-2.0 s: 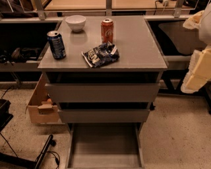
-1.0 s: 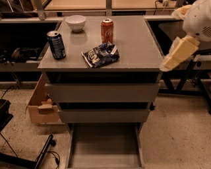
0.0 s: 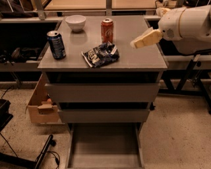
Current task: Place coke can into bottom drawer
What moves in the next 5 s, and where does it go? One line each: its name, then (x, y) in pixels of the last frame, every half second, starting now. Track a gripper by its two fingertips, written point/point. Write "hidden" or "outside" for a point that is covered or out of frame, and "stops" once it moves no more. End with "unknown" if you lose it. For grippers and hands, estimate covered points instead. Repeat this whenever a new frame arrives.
red coke can: (107, 31) (107, 31) (107, 31) (107, 31) (107, 31) (105, 32) (105, 32) (108, 24) (117, 9) (120, 16) (135, 56)
robot gripper: (132, 45)/(157, 11) (122, 40)/(146, 12) (113, 36)/(136, 13) (104, 32)/(125, 14) (98, 29)/(116, 15) (97, 28)/(106, 21) (98, 27)/(104, 21) (100, 19)/(107, 14) (108, 3)/(116, 0) (108, 11)/(120, 1) (123, 53)/(138, 36)

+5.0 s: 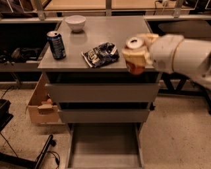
red coke can: (135, 56) (137, 86) (136, 93) (132, 100) (127, 120) (120, 135) (112, 142) (110, 144) (106, 141) (101, 139) (96, 139)
robot gripper: (123, 53)/(138, 36) (127, 83)/(140, 70) (127, 90)/(139, 79) (124, 98)/(135, 87) (118, 118)/(128, 106) (112, 134)/(121, 122) (104, 142)/(112, 131) (102, 143)/(110, 133) (99, 141)/(106, 131) (94, 140)/(100, 130) (90, 142)/(95, 131)

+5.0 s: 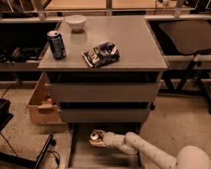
red coke can: (96, 139) (93, 137) (92, 135) (92, 137) (94, 141) (90, 145) (90, 145) (91, 146) stops
robot gripper: (90, 142)/(95, 131) (88, 140)/(92, 129) (87, 138)/(91, 127) (87, 140)/(91, 129) (89, 144)/(93, 133) (86, 147)/(89, 137) (86, 147)/(90, 136) (86, 151)/(90, 135) (89, 156)/(93, 130) (94, 158)/(97, 131) (107, 163)/(105, 134)

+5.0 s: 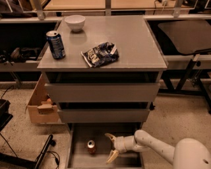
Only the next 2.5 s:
robot gripper: (107, 163)/(105, 134) (118, 166)/(116, 136) (121, 167)/(122, 135) (122, 167)/(127, 133) (122, 166)/(130, 130) (124, 165)/(132, 130)

